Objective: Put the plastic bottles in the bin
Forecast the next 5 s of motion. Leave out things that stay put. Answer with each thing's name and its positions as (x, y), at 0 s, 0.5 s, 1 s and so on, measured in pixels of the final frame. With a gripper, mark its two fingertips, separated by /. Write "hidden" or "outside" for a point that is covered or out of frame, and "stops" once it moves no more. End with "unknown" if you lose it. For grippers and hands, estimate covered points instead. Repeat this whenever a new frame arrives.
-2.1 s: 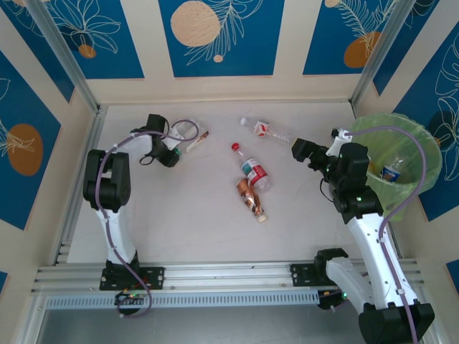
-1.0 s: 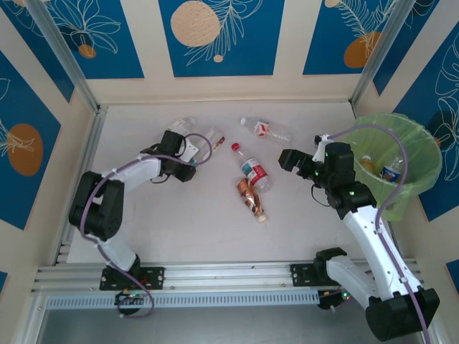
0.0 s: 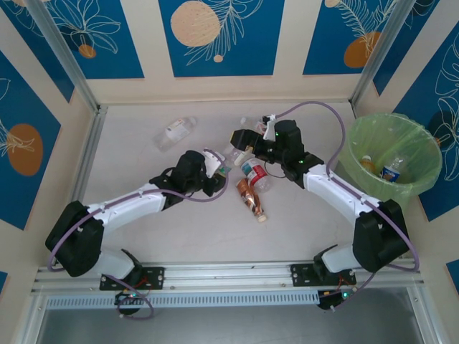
clear bottle with green cap: (241, 149) (243, 148) (244, 148) (245, 148) (246, 147) (267, 139) (325, 122) (365, 118) (388, 127) (396, 133) hidden
robot's left gripper: (219, 170)/(226, 176) (222, 171)/(228, 176) (223, 171)/(230, 176) (224, 169)/(233, 176) (217, 163)/(237, 176) (208, 152)/(230, 165) (224, 154)/(241, 171) (234, 156)/(248, 174) (227, 151)/(245, 165) (224, 148)/(244, 159) (221, 146)/(242, 157)
robot's right gripper: (238, 131)/(256, 141) (240, 132)/(253, 138) (242, 132)/(253, 137) (243, 132)/(254, 136) (246, 130)/(257, 134) (268, 125)/(279, 128) (327, 106)/(341, 110) (397, 98)/(415, 107) (409, 112)/(427, 123) (409, 130)/(427, 138) (399, 134)/(429, 142)

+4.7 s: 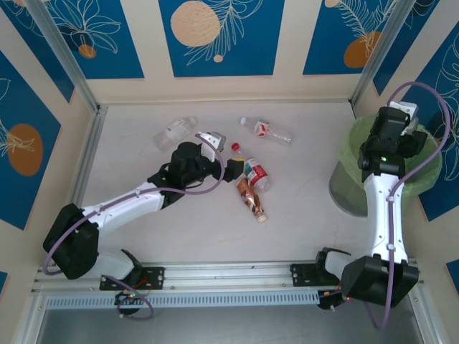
clear bottle with green cap: (399, 136) hidden hidden hidden hidden (382, 161) stops
robot's left gripper: (223, 147)/(244, 158) (220, 147)/(241, 157) (212, 146)/(235, 154) (194, 149)/(219, 149) (190, 151)/(216, 152) (196, 161)/(220, 167) (192, 171)/(216, 176) stops
robot's right gripper: (405, 134)/(429, 142) (392, 133)/(424, 143) (377, 129)/(410, 143) (341, 123)/(373, 134) (292, 137)/(320, 140) (261, 181)/(286, 181) (243, 185)/(266, 183) (237, 182)/(258, 178) (239, 189)/(259, 184) (244, 193)/(261, 189) (247, 193)/(260, 189)

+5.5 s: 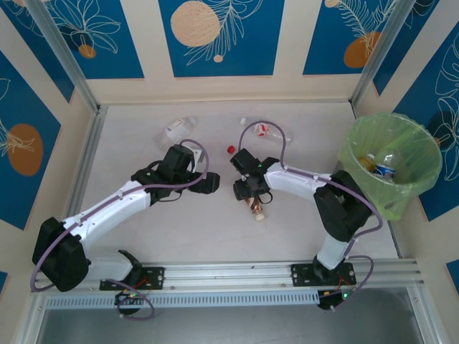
brown coffee bottle: (251, 196) (252, 177) (263, 148) (301, 123) (350, 111) (375, 117) (376, 131) (371, 144) hidden (369, 149) (369, 149)
robot's left gripper: (192, 173)/(216, 178) (202, 167)/(224, 172) (217, 155)/(236, 167) (220, 146)/(238, 161) (226, 149)/(242, 165) (222, 145)/(239, 162) (204, 139)/(227, 151) (179, 139)/(205, 142) (158, 143)/(184, 141) (159, 135)/(183, 137) (153, 131)/(174, 138)
robot's right gripper: (247, 189)/(259, 185) (248, 167)/(261, 165) (260, 136)/(273, 136) (293, 112)/(307, 115) (354, 98)/(370, 104) (392, 101)/(409, 110) (385, 119)/(403, 129) (374, 123)/(397, 136) (353, 121)/(382, 135) (304, 125)/(334, 127) (292, 136)/(320, 138)

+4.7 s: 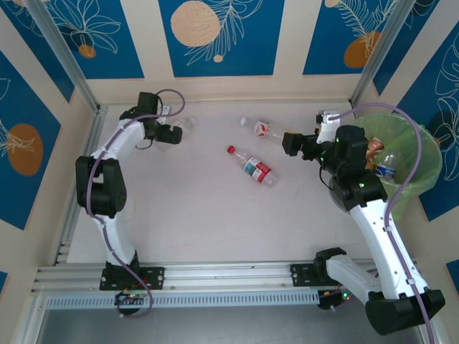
clear square bottle with white label: (175, 133) (175, 133) (175, 133) (175, 133) (174, 132) (177, 139) (193, 140) (215, 139) (238, 143) (249, 145) (253, 146)
robot's left gripper: (154, 132)/(177, 136) (154, 131)/(174, 139) (158, 139)/(174, 148) (159, 139)/(172, 146) (160, 138)/(171, 145) (165, 146)/(177, 152) (181, 156)/(194, 161) (200, 151)/(213, 158) (220, 155)/(232, 164) (229, 158)/(242, 168) (234, 159)/(246, 169)
robot's right gripper: (297, 129)/(326, 130) (293, 136)/(320, 139) (295, 139)/(322, 144) (296, 140)/(324, 145) (297, 140)/(324, 145) (293, 142)/(320, 148) (286, 146)/(311, 152) (274, 147)/(297, 154) (257, 133)/(274, 141) (247, 131)/(264, 139) (250, 130)/(261, 134)

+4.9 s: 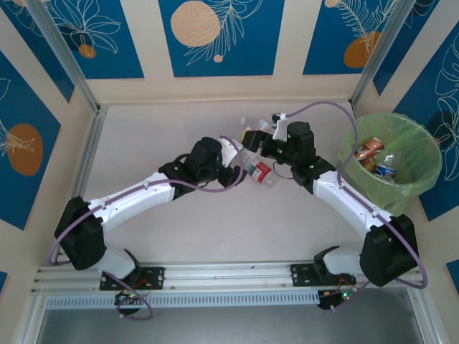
clear square bottle with white label: (252, 145) (256, 148) (259, 149) (270, 145) (304, 131) (364, 116) (395, 128) (393, 146) (384, 158) (380, 165) (381, 166)
robot's left gripper: (233, 159)/(245, 169) (237, 160)/(249, 171) (240, 161)/(256, 178) (227, 152)/(246, 171) (213, 154)/(235, 171) (215, 158)/(235, 177) (215, 159)/(236, 178) (215, 159)/(236, 178) (215, 159)/(236, 178) (213, 158)/(234, 176) (212, 156)/(236, 168)
robot's right gripper: (249, 130)/(261, 135) (254, 132)/(263, 134) (258, 134)/(266, 136) (269, 134)/(278, 136) (305, 115)/(317, 118) (381, 103)/(397, 109) (407, 119)/(424, 126) (416, 140)/(432, 147) (404, 138)/(429, 148) (361, 122)/(395, 135) (290, 121)/(318, 123)

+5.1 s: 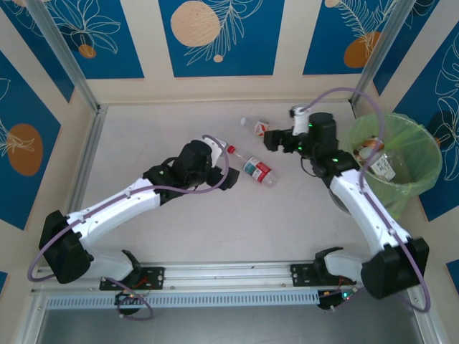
red-capped bottle with red label: (254, 167) (254, 167) (254, 167) (254, 167) (254, 167) (252, 164) (261, 158) (263, 152) (275, 133) (310, 115) (363, 112)
robot's left gripper: (211, 157)/(235, 170) (203, 158)/(228, 168) (201, 157)/(227, 167) (201, 158)/(226, 168) (201, 158)/(227, 169) (211, 158)/(235, 171) (215, 161)/(237, 174) (222, 160)/(241, 177) (241, 150)/(258, 169) (254, 148)/(267, 169) (251, 147)/(267, 164)
robot's right gripper: (275, 129)/(301, 127) (253, 152)/(275, 146) (244, 157)/(264, 148) (246, 169)/(264, 157) (249, 170)/(262, 160) (249, 166)/(259, 159) (256, 159)/(267, 153) (256, 149)/(267, 146) (269, 126)/(282, 126) (306, 106)/(320, 109) (360, 101)/(374, 109)

